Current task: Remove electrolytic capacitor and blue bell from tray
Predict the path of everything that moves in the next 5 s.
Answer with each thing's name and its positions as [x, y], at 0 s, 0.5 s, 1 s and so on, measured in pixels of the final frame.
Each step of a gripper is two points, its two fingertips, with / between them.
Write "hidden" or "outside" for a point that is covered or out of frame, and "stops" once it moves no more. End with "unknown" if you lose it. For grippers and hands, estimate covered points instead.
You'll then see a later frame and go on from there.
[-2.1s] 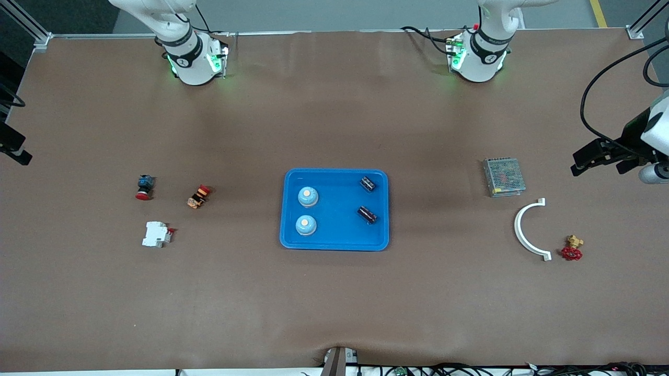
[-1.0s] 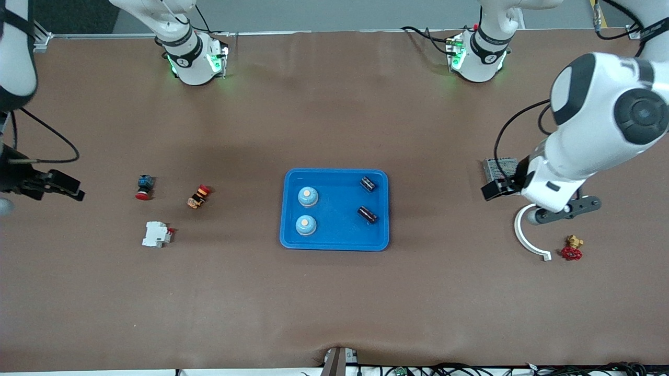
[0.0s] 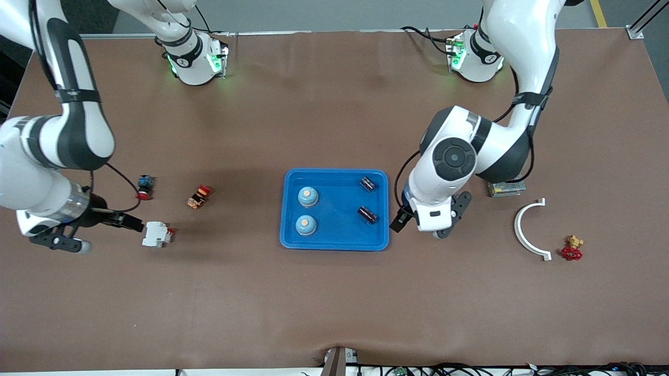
light blue bell: [305, 225] [305, 225] [305, 225] [305, 225] [305, 225] [305, 225] [305, 225] [305, 225] [305, 225] [299, 227] [246, 236]
robot's left gripper: [396, 224]/[414, 199] [373, 224]/[388, 199] [369, 227]/[383, 203] [366, 226]/[380, 203] [359, 224]/[373, 201] [360, 224]/[374, 202] [361, 224]/[375, 202] [362, 223]/[372, 206] [364, 219]/[369, 212] [370, 222]/[374, 215] [392, 217]/[399, 209]
robot's right gripper: [114, 222]/[142, 229] [165, 217]/[191, 230] [225, 213]/[246, 230] [270, 212]/[287, 233] [286, 215]/[301, 237] [293, 215]/[306, 237] [298, 213]/[312, 235] [300, 218]/[310, 234] [303, 218]/[313, 234] [290, 219]/[303, 234] [233, 235]/[251, 246]

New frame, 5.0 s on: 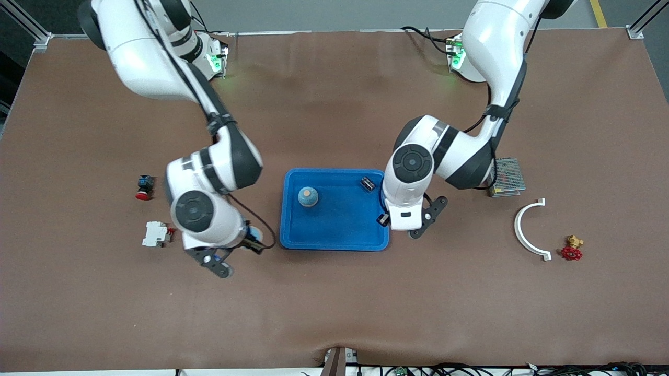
light blue bell: [252, 236] [180, 240] [131, 244] [121, 239] [122, 231] stops
black electrolytic capacitor: hidden [429, 205] [468, 196] [486, 201] [489, 212] [490, 217] [490, 220] [490, 222] hidden hidden hidden
robot's left gripper: [390, 218]/[397, 210] [421, 209]/[429, 203] [473, 197]/[483, 193] [500, 203]/[510, 202] [491, 219]/[501, 219] [497, 224]/[506, 224] [492, 227]/[501, 227] [491, 228]/[503, 228] [489, 230]/[518, 231] [481, 227]/[513, 223] [448, 225]/[477, 210]
robot's right gripper: [239, 234]/[256, 246] [161, 245]/[181, 251] [117, 247]/[138, 248] [111, 240]/[131, 239] [113, 229]/[131, 228] [117, 229]/[135, 228] [115, 230]/[133, 229] [114, 232]/[132, 230] [115, 231]/[133, 230] [109, 230]/[135, 229] [107, 227]/[135, 228]

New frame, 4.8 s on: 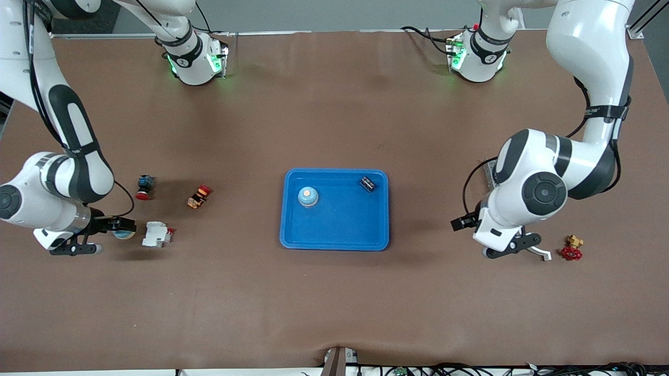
robot's left gripper: [460, 225]/[491, 215] [427, 221]/[452, 201] [394, 215]/[413, 191] [365, 211]/[381, 188] [356, 205]/[372, 184] [358, 198]/[374, 178] [357, 198]/[373, 178] [361, 193]/[369, 184] [363, 194]/[369, 186] [373, 201]/[379, 193] [418, 212]/[426, 204]
robot's right gripper: [106, 230]/[133, 228] [135, 221]/[163, 229] [196, 211]/[221, 225] [252, 202]/[274, 220] [285, 192]/[305, 211] [296, 192]/[315, 210] [298, 192]/[317, 210] [301, 189]/[319, 206] [301, 188]/[320, 205] [299, 190]/[318, 207] [302, 194]/[316, 207]

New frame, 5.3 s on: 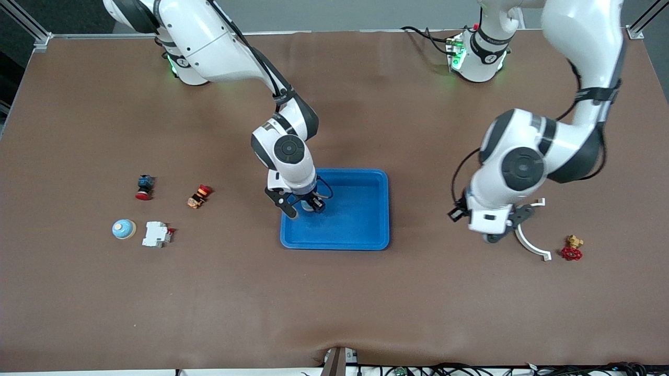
light blue bell: [309, 201] [266, 213] [223, 224] [172, 232] [119, 237] [104, 244] [104, 250] [107, 253] [110, 257] stops
black electrolytic capacitor: [457, 213] [511, 212] [566, 210] [572, 217] [561, 226] [554, 229] stops
robot's left gripper: [459, 212]/[468, 205] [530, 206]/[541, 202] [572, 207]/[584, 205] [570, 225]/[582, 223] [558, 233]/[568, 232] [552, 231]/[563, 231] [546, 233]/[556, 232] [546, 232]/[556, 231] [546, 233]/[556, 231] [542, 234]/[568, 231] [552, 236]/[581, 232]
robot's right gripper: [303, 197]/[316, 209] [283, 205]/[298, 218] [217, 224]/[236, 234] [155, 236]/[176, 240] [102, 240]/[124, 239] [97, 247]/[118, 245] [97, 256]/[117, 252] [101, 261]/[121, 257] stops

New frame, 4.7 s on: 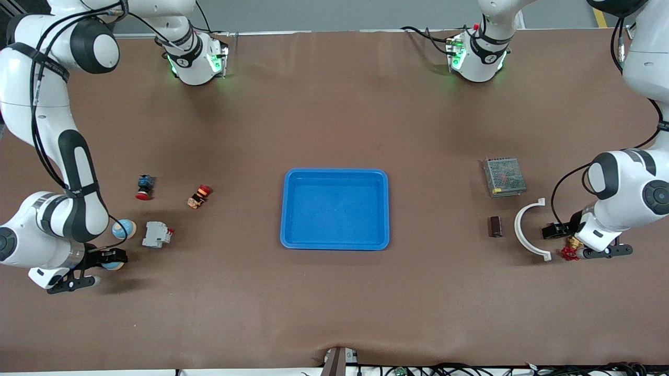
robot's left gripper: [546, 236]/[574, 233] [559, 233]/[588, 229] [573, 224]/[605, 219] [595, 204]/[631, 198] [595, 201]/[634, 196] [573, 202]/[612, 199] [571, 196]/[614, 192] [565, 173]/[608, 170] [574, 170]/[617, 166] stops
robot's right gripper: [104, 264]/[124, 259] [98, 265]/[126, 259] [94, 267]/[122, 262] [112, 269]/[142, 268] [88, 258]/[121, 257] [44, 236]/[85, 234] [12, 193]/[58, 195] [13, 157]/[60, 160] [5, 144]/[54, 147] outside/[44, 151] outside/[35, 145]

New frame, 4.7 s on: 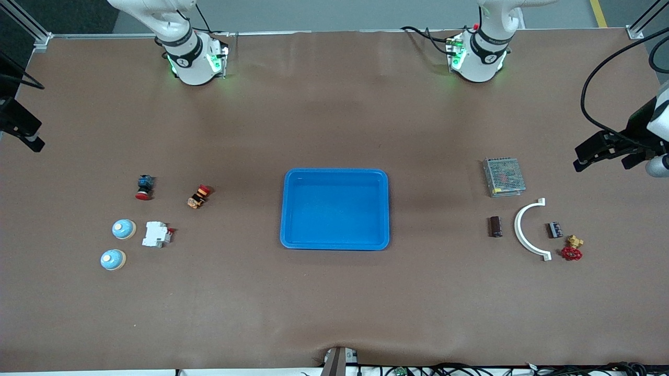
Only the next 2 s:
robot's right gripper: outside/[40, 149] outside/[32, 142] outside/[36, 134] [1, 142]/[49, 145] outside/[47, 147]

